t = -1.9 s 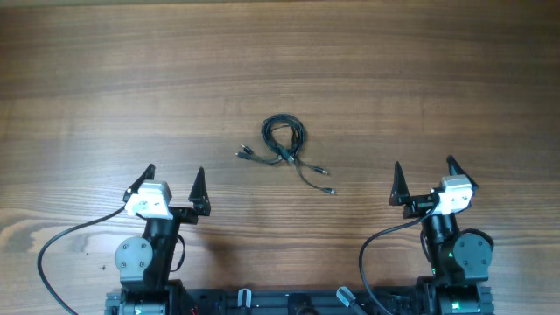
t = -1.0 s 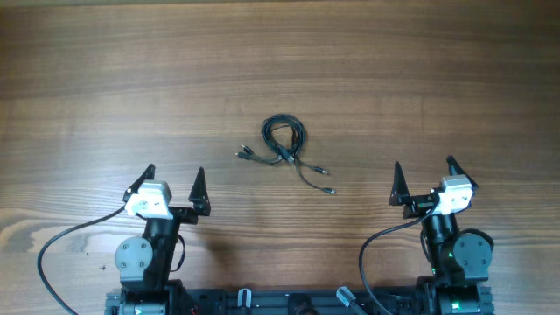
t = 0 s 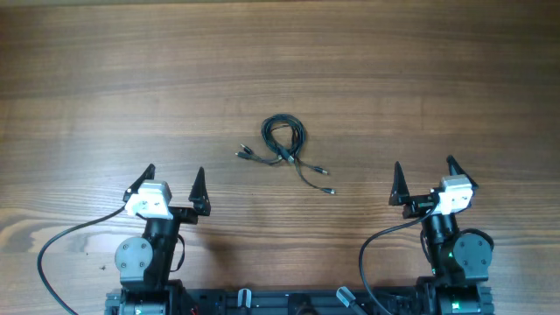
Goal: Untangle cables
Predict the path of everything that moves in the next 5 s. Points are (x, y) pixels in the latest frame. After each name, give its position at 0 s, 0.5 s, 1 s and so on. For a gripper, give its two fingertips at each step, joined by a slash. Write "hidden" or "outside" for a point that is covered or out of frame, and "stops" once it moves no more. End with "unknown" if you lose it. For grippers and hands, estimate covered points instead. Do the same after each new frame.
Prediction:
black cable bundle: (283, 147) (283, 147) (283, 147) (283, 147) (283, 147) (283, 147) (283, 147) (283, 147) (288, 146) (313, 129) (325, 134)
robot's left gripper: (153, 166)/(199, 168) (155, 167)/(198, 168) (159, 174)/(201, 171) (160, 161)/(202, 154) (161, 150)/(203, 141) (181, 96)/(221, 90) (220, 98)/(259, 98) (253, 127)/(274, 129) (269, 134)/(269, 134) (296, 110)/(296, 110) (309, 116)/(309, 116)
robot's right gripper: (398, 163)/(447, 158) (400, 162)/(443, 161) (394, 161)/(436, 163) (387, 153)/(428, 158) (385, 140)/(427, 143) (385, 139)/(427, 143) (385, 139)/(427, 143) (385, 139)/(427, 143) (385, 139)/(427, 143) (375, 130)/(415, 130) (355, 134)/(376, 132)

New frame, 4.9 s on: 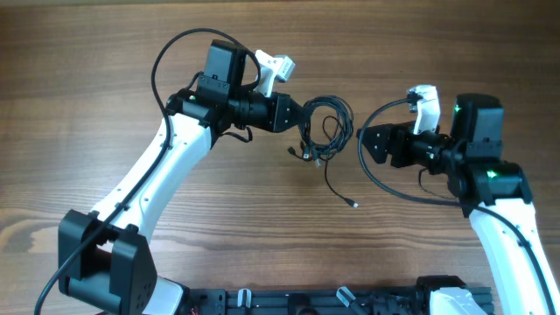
black cable bundle: (326, 135) (323, 130) (320, 126) (317, 122) (317, 123) (317, 123) (313, 125) (300, 130) (309, 151) (325, 162) (331, 165)
robot's left gripper: (307, 115)/(307, 115) (310, 118)/(310, 118) (302, 114)/(302, 114) (298, 104)/(298, 104) (304, 112)/(304, 112) (304, 113)/(304, 113) (286, 100)/(286, 100) (267, 112)/(267, 112) (292, 133)/(292, 133) (311, 138)/(311, 138) (318, 139)/(318, 139)
robot's right gripper: (358, 133)/(382, 130) (349, 131)/(361, 129) (356, 126)/(372, 128) (352, 140)/(374, 137) (335, 147)/(354, 128) (334, 139)/(335, 138) (406, 152)/(409, 153) (409, 128)/(430, 139) (342, 125)/(364, 122) (338, 133)/(355, 131) (341, 136)/(343, 135)

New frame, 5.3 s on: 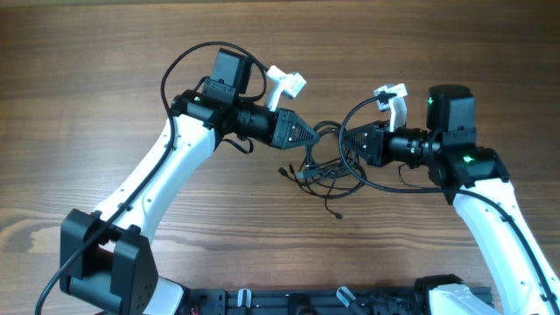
black cable bundle: (329, 168) (335, 142) (342, 115) (339, 96) (339, 97) (366, 142) (369, 155) (345, 139) (352, 164) (354, 168) (360, 168)
robot's left gripper: (317, 137)/(318, 138) (286, 144)/(316, 150) (295, 140)/(322, 146) (314, 134)/(336, 125) (277, 144)/(309, 133) (268, 146)/(300, 136) (277, 151)/(310, 142) (277, 151)/(310, 142) (275, 142)/(310, 138) (273, 144)/(308, 140) (291, 153)/(327, 157)
robot's right gripper: (341, 136)/(342, 136) (374, 127)/(375, 128) (363, 95)/(364, 96) (364, 71)/(364, 72) (366, 69)/(366, 70) (396, 150)/(397, 151) (386, 125)/(386, 126) (369, 140)/(376, 148) (368, 124)/(380, 133) (361, 136)/(375, 146) (391, 157)/(407, 171)

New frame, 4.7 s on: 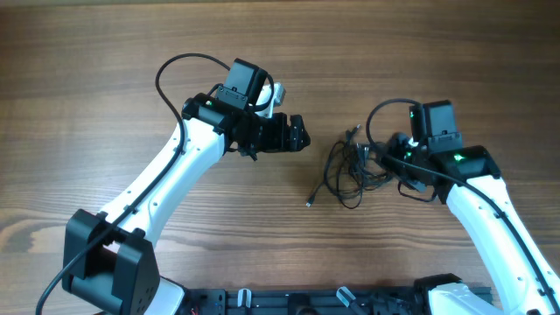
black cable bundle: (355, 169) (364, 167) (367, 166) (368, 164) (366, 166) (360, 166) (353, 169) (345, 170) (338, 168) (328, 154) (318, 138)
robot's left gripper: (273, 144)/(308, 141) (307, 163)/(345, 178) (330, 182)/(361, 206) (345, 185)/(370, 208) (342, 196)/(355, 208) (336, 200)/(337, 200) (346, 179)/(346, 179) (344, 180)/(344, 180) (343, 169)/(344, 169) (326, 146)/(326, 146) (255, 115)/(256, 115)
robot's right gripper: (381, 155)/(397, 168) (401, 156)/(416, 171) (418, 164)/(433, 180) (417, 164)/(433, 180) (417, 164)/(433, 179) (408, 161)/(424, 175) (362, 164)/(379, 175) (360, 167)/(362, 168) (342, 156)/(353, 170) (355, 157)/(355, 158) (353, 133)/(354, 133)

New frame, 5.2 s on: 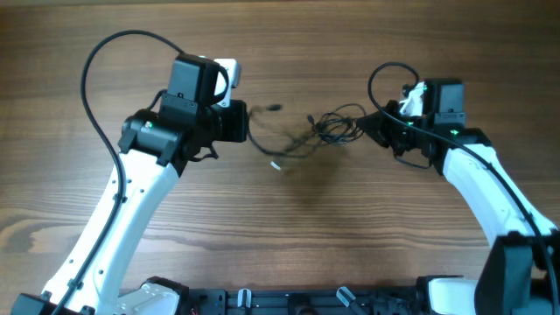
black cable bundle: (313, 132) (316, 147) (320, 162) (320, 165) (320, 165) (320, 165) (320, 165) (320, 165) (320, 165) (317, 166) (308, 165)
robot's left gripper: (236, 115)/(245, 116) (248, 117)/(268, 118) (275, 132)/(300, 133) (294, 148)/(315, 149) (293, 148)/(315, 148) (292, 149)/(314, 148) (267, 161)/(292, 159) (235, 169)/(262, 161) (240, 172)/(267, 164) (252, 170)/(259, 168) (230, 159)/(230, 159)
robot's right gripper: (359, 121)/(360, 121) (346, 128)/(347, 129) (366, 158)/(379, 171) (358, 143)/(370, 153) (351, 155)/(360, 162) (368, 187)/(372, 189) (361, 174)/(371, 180) (363, 162)/(374, 168) (350, 159)/(364, 165) (355, 170)/(359, 171) (361, 181)/(362, 182)

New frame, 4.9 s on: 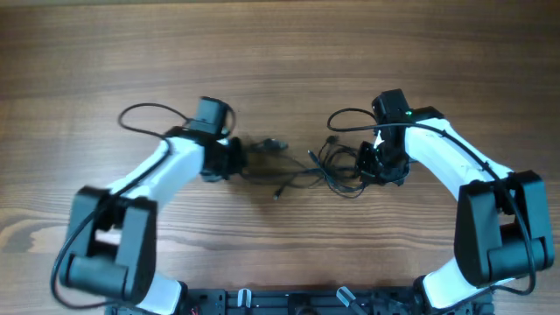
black cable bundle: (312, 166) (295, 159) (303, 167) (304, 169) (305, 171) (306, 172) (306, 172) (306, 172) (305, 172) (304, 171) (300, 169)
robot's left gripper: (238, 166)/(238, 166) (208, 147)/(208, 147) (202, 154)/(222, 138) (258, 158)/(280, 150) (257, 169)/(279, 162) (243, 172)/(265, 164) (236, 172)/(259, 163) (234, 173)/(255, 164) (224, 187)/(246, 171) (233, 179)/(242, 171) (227, 171)/(227, 171)
robot's right gripper: (364, 180)/(365, 181) (346, 174)/(347, 174) (354, 176)/(356, 176) (355, 187)/(368, 192) (349, 161)/(362, 165) (322, 159)/(335, 160) (308, 166)/(324, 161) stops

